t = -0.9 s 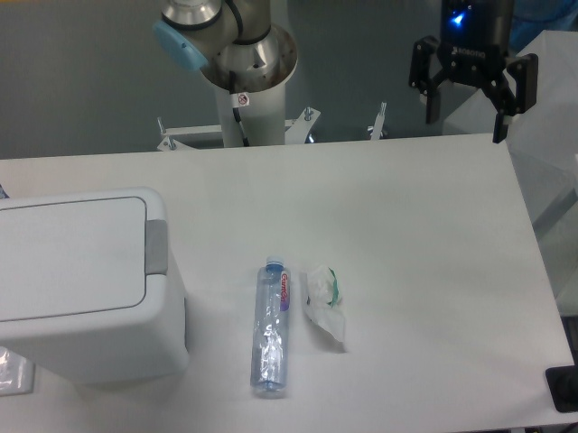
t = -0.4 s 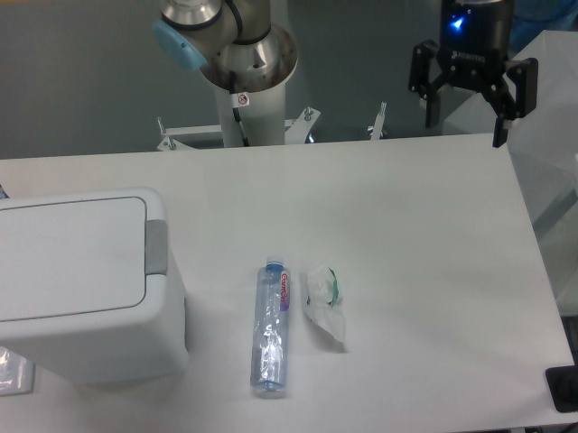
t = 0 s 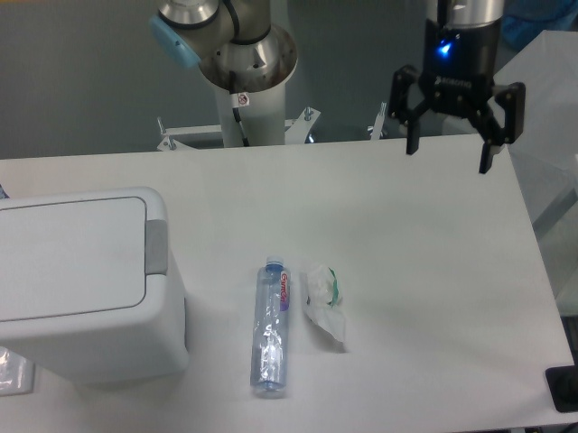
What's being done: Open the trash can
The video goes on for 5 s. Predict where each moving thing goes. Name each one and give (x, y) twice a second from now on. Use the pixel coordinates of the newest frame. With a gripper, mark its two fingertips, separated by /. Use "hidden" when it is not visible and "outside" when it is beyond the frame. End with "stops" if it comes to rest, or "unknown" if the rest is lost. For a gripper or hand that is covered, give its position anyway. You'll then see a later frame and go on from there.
white trash can lid: (70, 258) (70, 258) (70, 258) (70, 258) (70, 258) (70, 258) (70, 258) (70, 258) (70, 258) (70, 258) (5, 216)
gripper: (475, 188)/(405, 171) (423, 222)/(348, 212) (291, 261)/(217, 260) (243, 271)/(172, 275) (229, 279)/(159, 283) stops

